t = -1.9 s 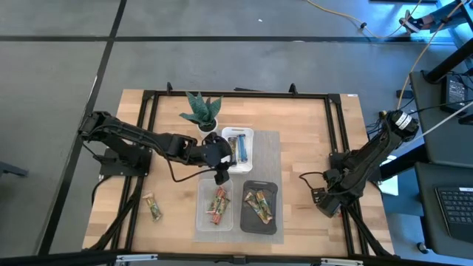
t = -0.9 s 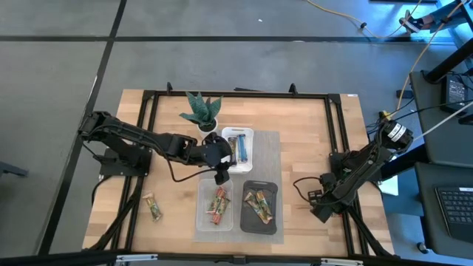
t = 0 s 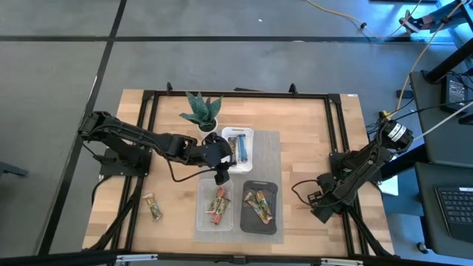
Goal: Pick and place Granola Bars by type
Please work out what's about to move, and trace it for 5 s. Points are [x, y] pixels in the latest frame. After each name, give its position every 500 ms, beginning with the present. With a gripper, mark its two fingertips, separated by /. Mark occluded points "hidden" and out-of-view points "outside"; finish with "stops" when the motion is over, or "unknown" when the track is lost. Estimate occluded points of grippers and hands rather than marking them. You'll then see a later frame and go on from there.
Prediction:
red granola bar with blue back: hidden hidden hidden hidden hidden [282, 178] [264, 159] [252, 161] [246, 163] stops
robot's left gripper: [233, 154]/[236, 163] [233, 154]/[236, 163] [233, 154]/[236, 163] [233, 154]/[236, 163] [233, 154]/[235, 162] [243, 163]/[244, 171] [252, 168]/[251, 178] [253, 166]/[251, 180] [255, 161]/[254, 175] [255, 168]/[252, 182] [256, 166]/[253, 180]
robot's right gripper: [321, 197]/[333, 193] [317, 200]/[325, 197] [312, 206]/[319, 203] [313, 205]/[318, 203] [299, 202]/[304, 200] [278, 175]/[281, 171] [261, 158]/[263, 150] [249, 160]/[250, 152] [243, 164]/[244, 156] stops

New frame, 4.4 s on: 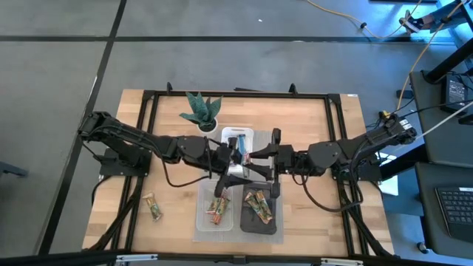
red granola bar with blue back: [246, 164] [246, 164] [246, 164] [247, 164] [237, 174] [226, 190] [223, 200] [223, 204] [223, 207] stops
robot's left gripper: [256, 167]/[252, 181] [256, 165]/[253, 180] [256, 166]/[254, 175] [256, 166]/[254, 174] [242, 176]/[242, 183] [218, 201]/[221, 206] [219, 209]/[223, 212] [216, 212]/[221, 214] [217, 212]/[223, 214] [219, 209]/[226, 211] [213, 198]/[219, 202]
robot's right gripper: [243, 164]/[244, 156] [243, 165]/[244, 157] [243, 165]/[244, 157] [245, 165]/[246, 156] [271, 162]/[273, 152] [268, 150]/[271, 140] [265, 135]/[269, 125] stops

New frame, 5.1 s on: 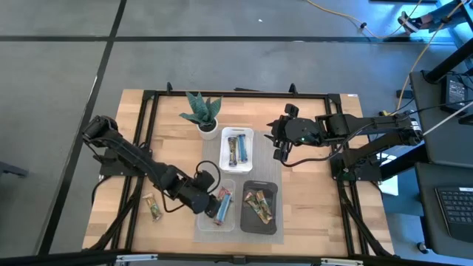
robot's left gripper: [213, 198]/[218, 203] [211, 199]/[219, 206] [187, 203]/[199, 206] [160, 203]/[173, 203] [150, 199]/[163, 200] [149, 205]/[162, 207] [150, 206]/[163, 208] [154, 203]/[165, 208] stops
robot's right gripper: [265, 135]/[268, 126] [264, 136]/[267, 126] [264, 135]/[267, 125] [264, 133]/[267, 124] [263, 133]/[267, 124] [259, 130]/[263, 121] stops

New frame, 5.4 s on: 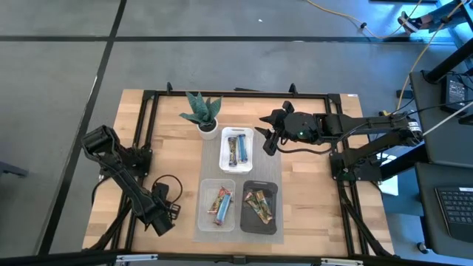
green and gold granola bar: hidden hidden hidden hidden [222, 171] [226, 168] [230, 163] stops
robot's left gripper: [157, 203]/[163, 205] [158, 202]/[163, 204] [162, 199]/[167, 201] [190, 177]/[193, 180] [217, 170]/[219, 175] [230, 163]/[230, 170] [233, 162]/[233, 169] [233, 158]/[233, 165] [233, 161]/[233, 167] [233, 161]/[233, 167] [233, 157]/[233, 165]
robot's right gripper: [256, 128]/[260, 120] [256, 128]/[260, 120] [255, 128]/[260, 120] [251, 129]/[255, 121] [233, 153]/[234, 143] [239, 172]/[237, 157] [231, 171]/[231, 154] [230, 168]/[230, 155] [229, 170]/[228, 158] stops

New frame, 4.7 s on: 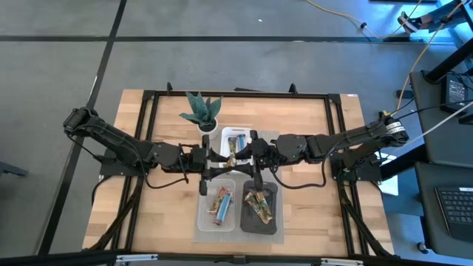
green and gold granola bar: [231, 162] [231, 162] [244, 176] [257, 190] [254, 197] [252, 204] [249, 211] stops
robot's left gripper: [233, 160]/[233, 167] [233, 157]/[233, 169] [227, 164]/[225, 177] [221, 160]/[220, 173] [220, 156]/[220, 169] [220, 157]/[220, 169] [214, 155]/[214, 167] [190, 138]/[191, 149] [180, 136]/[179, 145] [185, 142]/[184, 151] [187, 141]/[186, 150]
robot's right gripper: [229, 168]/[229, 160] [229, 168]/[229, 161] [234, 171]/[234, 164] [258, 188]/[260, 184] [255, 203]/[259, 200] [256, 206]/[260, 202] [257, 204]/[261, 197] [272, 192]/[270, 184] [302, 171]/[296, 163] [321, 166]/[313, 157] [325, 169]/[318, 159]

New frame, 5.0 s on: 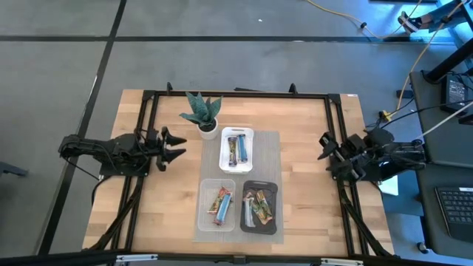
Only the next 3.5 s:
robot's right gripper: [325, 169]/[318, 159] [313, 168]/[307, 158] [300, 156]/[299, 146] [297, 160]/[296, 151] stops

